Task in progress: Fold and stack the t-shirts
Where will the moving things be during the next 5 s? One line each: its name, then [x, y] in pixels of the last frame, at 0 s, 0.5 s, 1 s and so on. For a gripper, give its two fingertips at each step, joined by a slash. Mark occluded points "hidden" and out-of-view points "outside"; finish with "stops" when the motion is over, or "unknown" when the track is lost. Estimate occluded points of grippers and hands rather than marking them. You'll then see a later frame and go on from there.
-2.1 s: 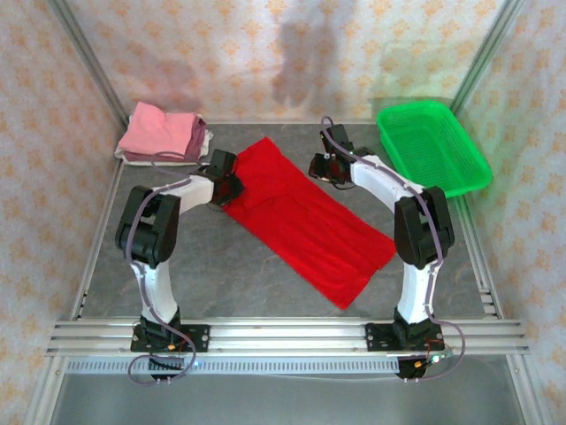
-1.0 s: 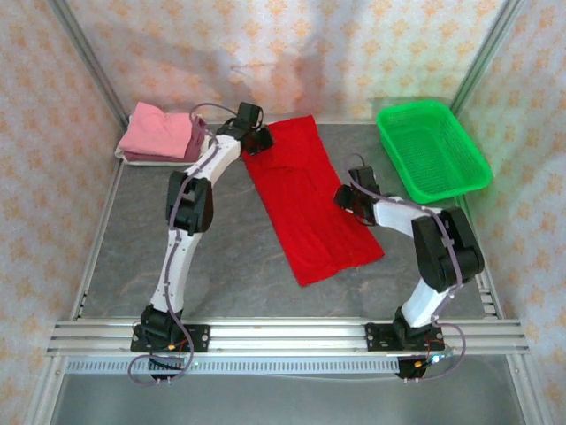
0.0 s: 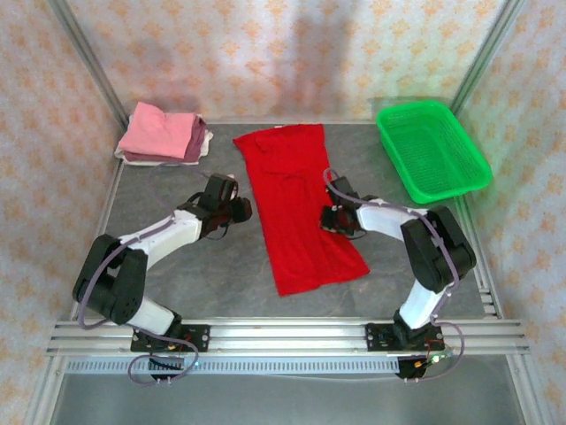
red t-shirt: [298, 210] [284, 216] [284, 216] [288, 209] [293, 201] stops
robot's left gripper: [239, 210]/[248, 208] [237, 201]/[244, 199] [251, 154]/[253, 154] [260, 148]/[262, 148] [252, 134]/[258, 132] [217, 146]/[238, 141] [231, 248]/[249, 245] [241, 274]/[257, 272] [248, 273]/[262, 271] [259, 272]/[264, 272] [258, 271]/[258, 271]
robot's right gripper: [325, 225]/[330, 226] [307, 218]/[315, 221] [312, 167]/[312, 167] [317, 156]/[317, 156] [317, 143]/[322, 146] [322, 158]/[334, 163] [335, 238]/[346, 244] [336, 238]/[347, 244] [337, 238]/[348, 245] [338, 239]/[349, 245] [335, 255]/[345, 261]

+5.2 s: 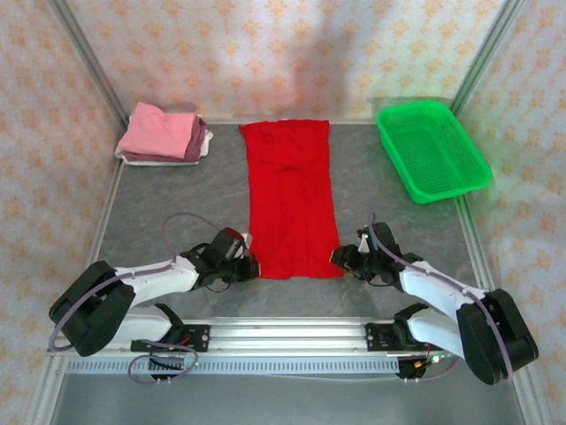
red t-shirt: [293, 201] [291, 201] [288, 204] [286, 202] [286, 182] [287, 177] stops
robot's left gripper: [258, 270]/[258, 270] [256, 269]/[256, 269] [253, 281]/[253, 281] [247, 266]/[247, 266] [247, 193]/[247, 193] [250, 175]/[250, 175] [239, 165]/[247, 163] [241, 212]/[251, 209] [245, 217]/[250, 215] [252, 214]/[252, 214] [252, 215]/[252, 215]
robot's right gripper: [332, 259]/[342, 265] [334, 263]/[335, 264] [324, 274]/[324, 274] [328, 254]/[328, 254] [326, 192]/[327, 192] [324, 171]/[324, 171] [323, 153]/[330, 158] [324, 205]/[331, 209] [322, 201]/[329, 204] [327, 210]/[335, 216] [322, 209]/[329, 214]

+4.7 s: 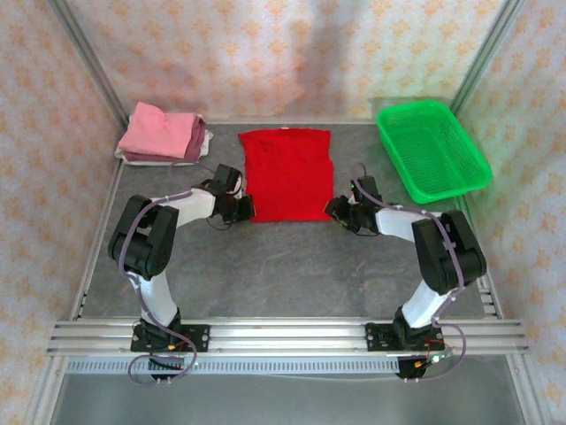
red t-shirt: [287, 175] [287, 175] [285, 182] [290, 215] [285, 206] [284, 197] [283, 189] [283, 186] [283, 186] [286, 186] [295, 185]
robot's left gripper: [252, 214]/[252, 214] [252, 215]/[252, 215] [247, 224]/[247, 224] [245, 261]/[245, 261] [241, 215]/[241, 215] [239, 181]/[239, 181] [228, 161]/[241, 158] [249, 194]/[256, 193] [227, 178]/[245, 172] [241, 189]/[258, 184] [262, 187]/[264, 186]
robot's right gripper: [327, 211]/[335, 216] [319, 207]/[323, 210] [325, 214]/[326, 214] [331, 247]/[331, 247] [332, 205]/[332, 205] [326, 173]/[326, 173] [319, 143]/[327, 148] [304, 195]/[306, 196] [317, 171]/[325, 177] [319, 177]/[327, 184] [325, 186]/[333, 193]

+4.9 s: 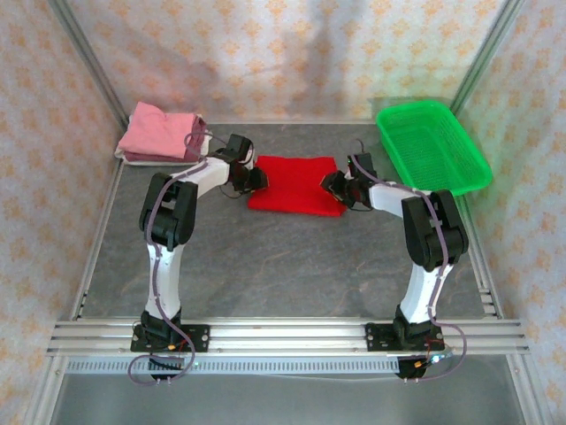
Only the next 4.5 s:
red t-shirt: [297, 186] [286, 182] [250, 149] [194, 120] [171, 116] [170, 120] [169, 124] stops
robot's left gripper: [259, 188]/[265, 186] [251, 179]/[251, 179] [224, 124]/[224, 124] [183, 87]/[183, 87] [143, 90]/[143, 90] [89, 105]/[117, 100] [129, 131]/[165, 123] [158, 198]/[189, 192] [172, 202]/[203, 200] [172, 198]/[203, 196]
robot's right gripper: [323, 185]/[332, 192] [326, 178]/[334, 185] [313, 172]/[325, 180] [307, 173]/[324, 184] [308, 178]/[326, 191] [308, 182]/[327, 195] [346, 158]/[373, 167] [392, 189]/[422, 200] [397, 198]/[425, 209] [388, 189]/[417, 198]

